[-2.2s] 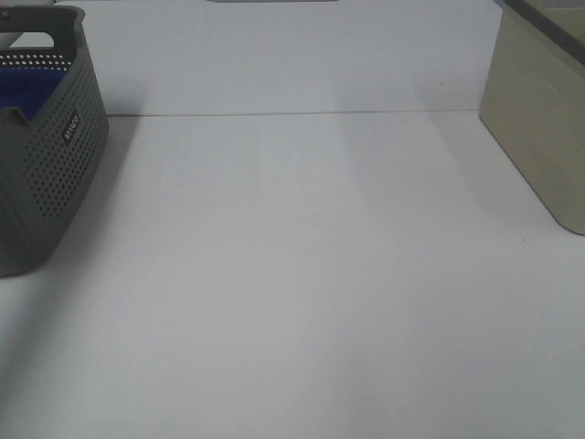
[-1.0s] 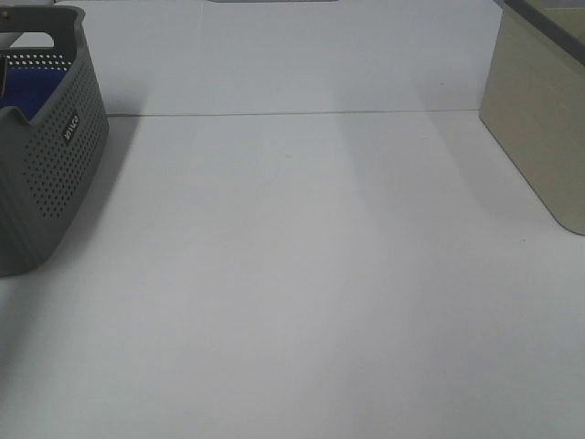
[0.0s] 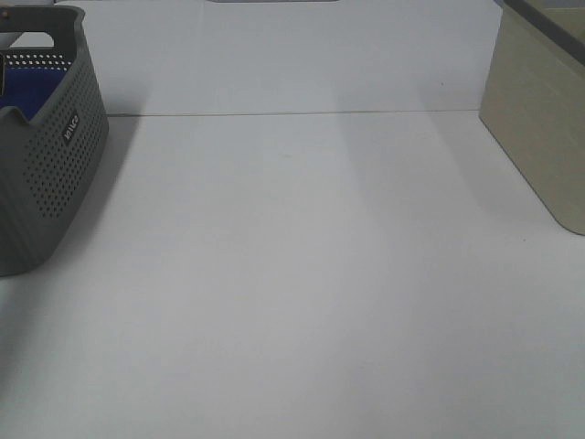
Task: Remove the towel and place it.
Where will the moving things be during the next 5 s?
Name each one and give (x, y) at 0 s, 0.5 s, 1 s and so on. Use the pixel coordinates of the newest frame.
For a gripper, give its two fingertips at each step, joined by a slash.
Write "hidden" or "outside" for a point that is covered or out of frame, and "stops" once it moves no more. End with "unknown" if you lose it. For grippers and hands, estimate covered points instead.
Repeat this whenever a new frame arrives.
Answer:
blue towel: (24, 90) (24, 89) (25, 87) (32, 51) (52, 43) (118, 43) (187, 64) (222, 68) (227, 67) (229, 71) (230, 73)
right gripper: outside outside outside outside outside (455, 180)/(502, 137) (359, 121)/(392, 84) (329, 107)/(359, 79) (279, 134)/(314, 103) (285, 129)/(319, 100) (299, 123)/(327, 97)

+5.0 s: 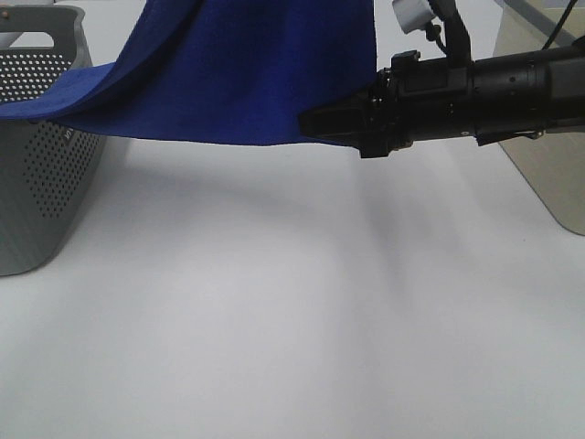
blue towel: (230, 73) (232, 71) (237, 70) (247, 54) (208, 59) (351, 106) (349, 106) (320, 75) (310, 67) (284, 70) (294, 71)
right gripper: (299, 123)/(327, 97) (326, 105)/(345, 91) (340, 102)/(343, 99) (403, 69)/(405, 65) outside outside outside outside outside outside outside

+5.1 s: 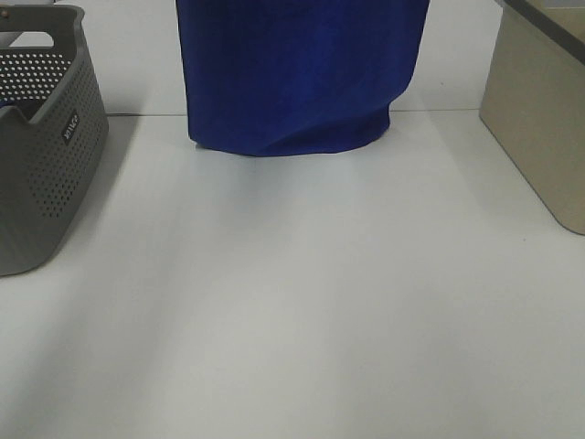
blue towel: (296, 71) (321, 78) (329, 92) (333, 105) (320, 122) (300, 151) (307, 221) (321, 301) (329, 317) stops
left gripper: outside outside outside outside (98, 33)/(104, 30) (36, 98)/(43, 93) outside outside outside outside outside
right gripper: outside outside outside outside (500, 33)/(506, 37) (534, 103)/(541, 109) outside outside outside outside outside

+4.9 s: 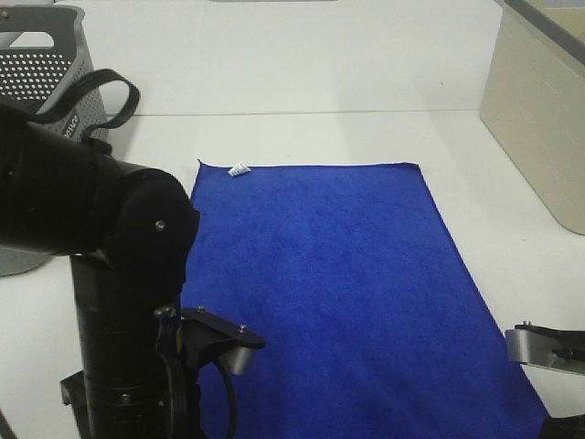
left gripper: outside outside outside outside outside outside (172, 305)/(234, 350) (127, 170)/(192, 193) (128, 144)/(198, 161) (155, 155)/(220, 161) (159, 176)/(221, 178)
right gripper: outside outside outside outside outside outside (473, 275)/(527, 279) (469, 155)/(528, 158) (459, 140)/(527, 141) (429, 140)/(488, 142) (416, 163)/(469, 168)

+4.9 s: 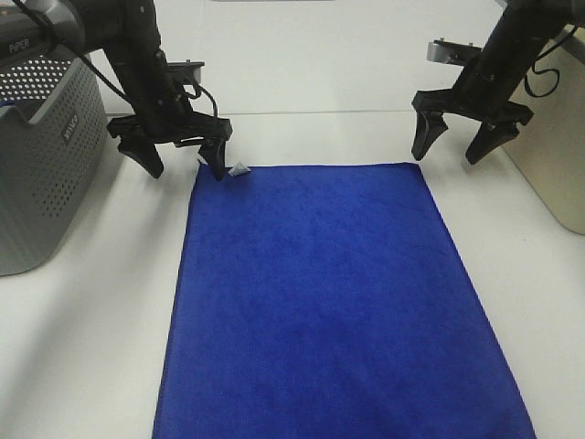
blue towel: (329, 318) (329, 318) (329, 318) (329, 318) (329, 318) (328, 317) (324, 304) (319, 290) (317, 280) (315, 271) (316, 277)
left gripper: (157, 177)/(219, 179) (164, 175)/(225, 176) (168, 181)/(227, 183) (177, 181)/(234, 181) (207, 180)/(240, 181) (237, 182)/(243, 183) (235, 151)/(240, 151) (233, 119)/(239, 119) (233, 103)/(239, 103) (234, 88)/(239, 88) (235, 112)/(240, 112)
right gripper: (418, 159)/(472, 164) (411, 174)/(460, 181) (409, 177)/(458, 185) (409, 175)/(455, 183) (399, 177)/(426, 180) (393, 179)/(398, 177) (392, 148)/(396, 146) (389, 115)/(394, 114) (383, 92)/(387, 92) (377, 70)/(381, 71) (374, 89)/(378, 90)

